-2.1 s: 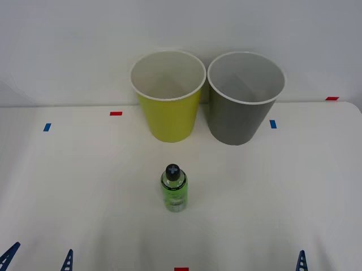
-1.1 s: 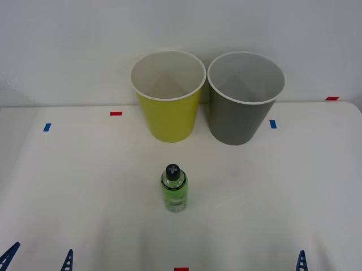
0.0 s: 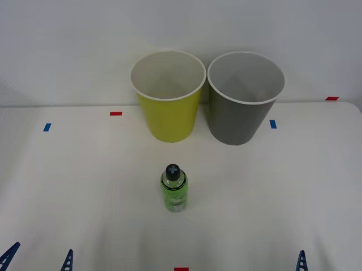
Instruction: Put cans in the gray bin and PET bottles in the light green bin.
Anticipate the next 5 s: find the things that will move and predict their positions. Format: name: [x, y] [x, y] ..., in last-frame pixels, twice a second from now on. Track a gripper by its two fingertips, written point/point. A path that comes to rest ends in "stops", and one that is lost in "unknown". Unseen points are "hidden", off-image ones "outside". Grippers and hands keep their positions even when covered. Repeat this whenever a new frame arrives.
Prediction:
robot's left gripper: [69, 252]/[20, 245] [69, 252]/[20, 245] [69, 252]/[20, 245] [71, 253]/[22, 246] [86, 253]/[42, 234] [117, 234]/[80, 209] [140, 220]/[106, 194] [165, 217]/[133, 189] [185, 209]/[154, 180] [195, 199]/[164, 171] [205, 194]/[174, 167]

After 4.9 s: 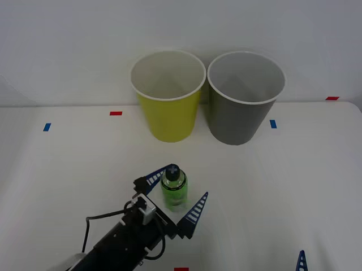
green-labeled PET bottle: [174, 190] [178, 189] [181, 189] [177, 187] [151, 165] [124, 132] [102, 96] [103, 54] [117, 22] [152, 13] [169, 20]
robot's left gripper: [204, 194]/[173, 167] [210, 191]/[179, 165] [198, 179]/[188, 170] [190, 176]/[184, 170] [168, 155]/[163, 149] [141, 131]/[134, 127] [118, 85]/[110, 80] [118, 40]/[110, 36] [135, 4]/[127, 1] outside outside

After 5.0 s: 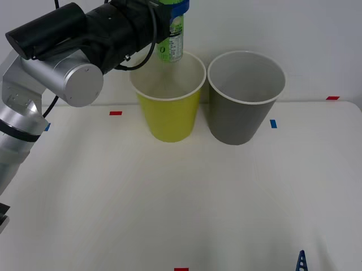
green-labeled PET bottle: [169, 20] [170, 26] [171, 48] [170, 96] [166, 102] [169, 106] [171, 111] [172, 115] stops
robot's left gripper: outside [182, 5]/[175, 2] [185, 3]/outside outside outside [115, 83]/[75, 71] [108, 119]/[69, 112] [114, 141]/[73, 129] [108, 181]/[69, 166] [94, 210]/[54, 195] [75, 231]/[31, 223]

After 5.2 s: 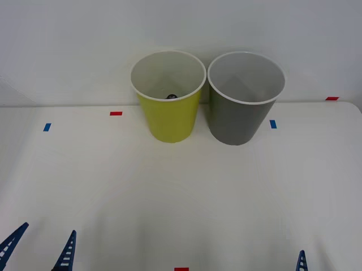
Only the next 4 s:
robot's left gripper: [72, 233]/[28, 226] [68, 241]/[24, 233] stops

